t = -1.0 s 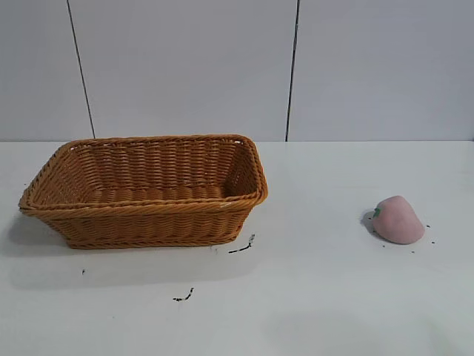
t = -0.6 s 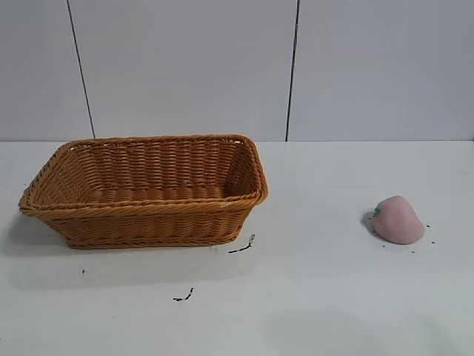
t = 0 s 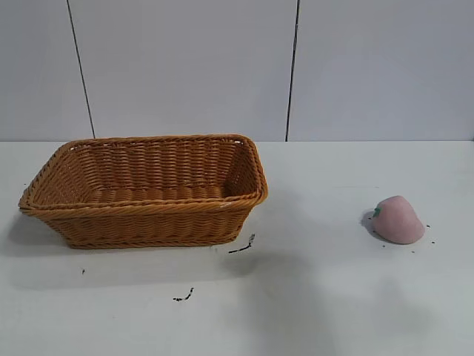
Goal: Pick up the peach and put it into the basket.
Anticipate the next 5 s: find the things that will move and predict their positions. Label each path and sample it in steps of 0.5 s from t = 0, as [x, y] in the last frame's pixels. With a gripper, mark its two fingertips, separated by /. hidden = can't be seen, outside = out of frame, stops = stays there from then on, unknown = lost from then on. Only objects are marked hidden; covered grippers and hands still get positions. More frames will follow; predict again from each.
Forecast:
pink peach: [398, 220] [398, 220] [398, 220] [400, 220] [405, 217] [407, 136] [334, 44] [183, 86] [161, 180] [164, 197] [164, 199]
black robot gripper: outside [416, 132]/[473, 131] [373, 221]/[437, 220] [376, 220]/[430, 218] [405, 225]/[424, 217] [409, 140]/[425, 131] [334, 48]/[352, 38] [185, 94]/[199, 84] [154, 184]/[180, 172] [142, 172]/[200, 157] [161, 93]/[226, 89]

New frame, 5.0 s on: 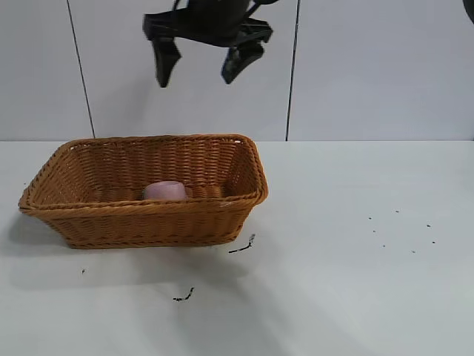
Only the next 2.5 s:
black robot gripper: [163, 87]/[228, 83] [336, 78]/[396, 75] [387, 53]/[454, 56] outside outside outside

